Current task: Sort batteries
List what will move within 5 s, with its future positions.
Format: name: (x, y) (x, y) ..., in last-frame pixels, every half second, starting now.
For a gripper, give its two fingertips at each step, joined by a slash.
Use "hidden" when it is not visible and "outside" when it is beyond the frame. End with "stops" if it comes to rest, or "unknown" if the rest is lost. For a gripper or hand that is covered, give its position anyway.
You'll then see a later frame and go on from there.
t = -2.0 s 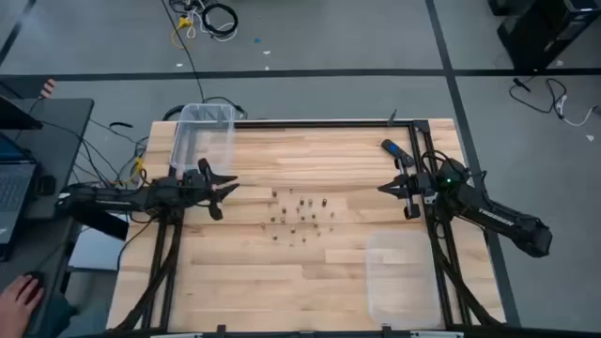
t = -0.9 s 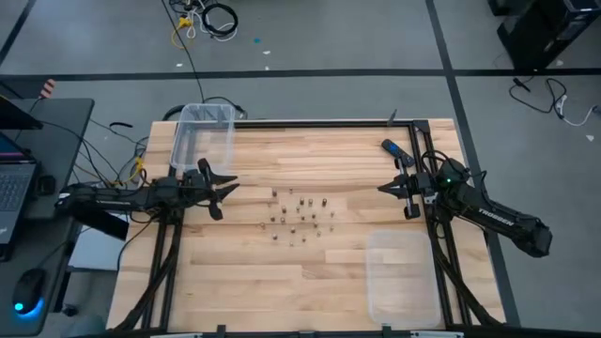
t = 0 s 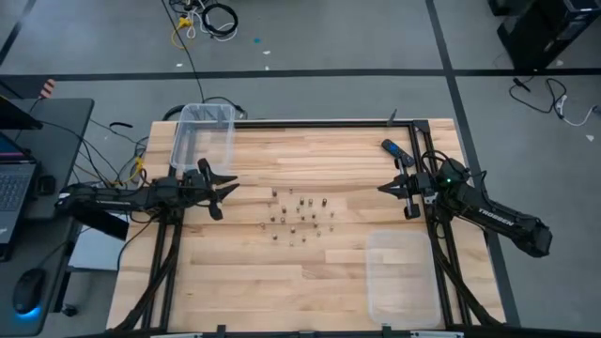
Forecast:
robot's left gripper: (238, 178)/(240, 185) (238, 178)/(240, 185) (238, 178)/(240, 185) (238, 178)/(239, 184) (229, 168)/(230, 173) (226, 167)/(227, 173) (232, 163)/(233, 170) (246, 166)/(248, 173) (250, 175)/(251, 182) (255, 177)/(256, 183) (255, 173)/(256, 180)
robot's right gripper: (378, 188)/(378, 188) (378, 188)/(378, 188) (378, 188)/(378, 188) (379, 188)/(379, 188) (388, 183)/(388, 183) (399, 175)/(399, 175) (385, 157)/(385, 157) (367, 143)/(367, 143) (360, 141)/(360, 141) (349, 140)/(349, 140) (329, 155)/(329, 155)

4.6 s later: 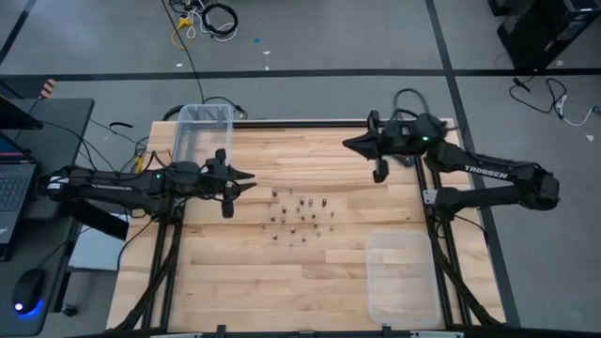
robot's left gripper: (255, 176)/(256, 183) (255, 173)/(256, 180) (255, 169)/(256, 175) (254, 167)/(256, 174) (255, 168)/(256, 175) (255, 169)/(256, 176) (256, 169)/(258, 176) (256, 168)/(258, 175) (254, 162)/(256, 169) (255, 173)/(257, 180) (255, 173)/(257, 180)
robot's right gripper: (342, 143)/(342, 143) (329, 159)/(329, 159) (319, 161)/(319, 161) (314, 162)/(314, 162) (332, 138)/(332, 138) (310, 159)/(310, 159) (298, 149)/(298, 149) (300, 144)/(300, 144) (303, 154)/(303, 154) (320, 170)/(320, 170) (317, 171)/(317, 170)

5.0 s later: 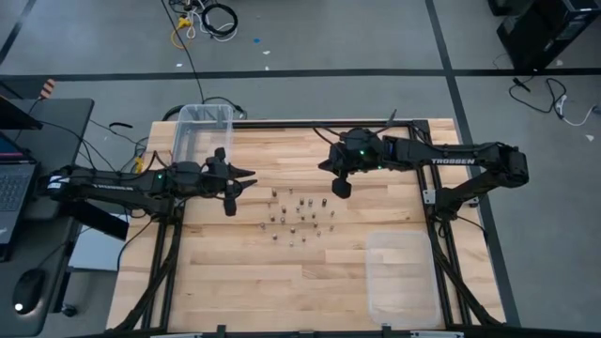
robot's left gripper: (255, 173)/(257, 180) (255, 168)/(257, 174) (237, 156)/(238, 163) (234, 159)/(235, 166) (236, 164)/(238, 171) (236, 165)/(238, 172) (236, 165)/(238, 172) (236, 166)/(238, 172) (236, 166)/(238, 172) (236, 166)/(238, 173) (237, 171)/(239, 178)
robot's right gripper: (317, 171)/(317, 170) (305, 163)/(305, 162) (292, 153)/(292, 153) (286, 155)/(286, 154) (301, 175)/(301, 174) (310, 183)/(310, 182) (296, 179)/(296, 178) (288, 182)/(288, 182) (288, 184)/(288, 183) (292, 201)/(292, 201) (300, 211)/(300, 211)

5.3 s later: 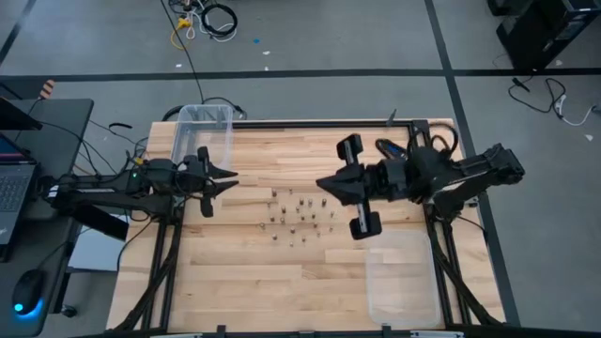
robot's left gripper: (238, 174)/(239, 181) (236, 171)/(237, 178) (236, 176)/(237, 183) (252, 186)/(252, 193) (252, 185)/(251, 192) (252, 185)/(251, 192) (252, 185)/(252, 192) (252, 184)/(252, 192) (239, 181)/(238, 188) stops
robot's right gripper: (305, 196)/(305, 196) (290, 177)/(290, 177) (264, 194)/(264, 194) (291, 203)/(291, 203) (324, 199)/(324, 199) (374, 193)/(374, 193) (369, 184)/(369, 184) (305, 167)/(305, 167) (299, 184)/(299, 184) (319, 194)/(319, 194) (326, 203)/(326, 199)

